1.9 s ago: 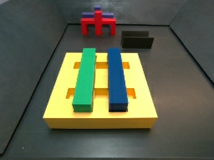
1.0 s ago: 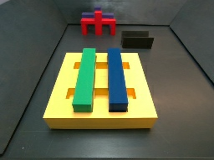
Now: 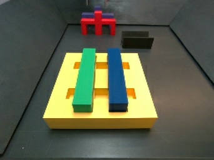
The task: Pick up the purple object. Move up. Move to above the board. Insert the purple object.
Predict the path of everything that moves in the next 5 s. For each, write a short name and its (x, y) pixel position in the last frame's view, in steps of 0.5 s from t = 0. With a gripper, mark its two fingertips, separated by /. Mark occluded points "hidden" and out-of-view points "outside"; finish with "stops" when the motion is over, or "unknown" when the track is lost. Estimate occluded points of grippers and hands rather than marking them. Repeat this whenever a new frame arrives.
purple three-legged block: (98, 17) (97, 17) (96, 16) (95, 16) (95, 15) (95, 12) (94, 4) hidden hidden hidden hidden
robot gripper: (87, 5)/(106, 6) (89, 7)/(103, 8) (91, 9)/(101, 10) (91, 10)/(100, 11) (91, 10)/(99, 10) (91, 9)/(99, 10) outside outside outside outside outside

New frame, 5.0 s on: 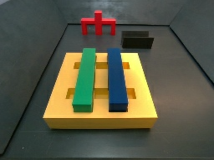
purple three-legged block: hidden (102, 1) (100, 21) (100, 53) (98, 66) (98, 73) (98, 76) (98, 77) (99, 77) stops
robot gripper: outside outside (86, 16)/(112, 15) (87, 47)/(111, 46) (87, 62)/(109, 61) (87, 69)/(108, 68) (87, 72)/(108, 71) (87, 73)/(108, 72) (88, 73)/(108, 73) (89, 73)/(110, 73) (90, 74)/(110, 73)

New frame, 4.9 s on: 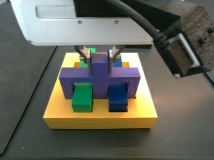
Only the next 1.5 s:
purple three-legged block: (100, 77) (99, 78) (100, 81) (102, 85)
robot gripper: (90, 73)/(110, 73) (89, 74)/(109, 74) (90, 78)/(110, 77) (93, 81)/(112, 82)

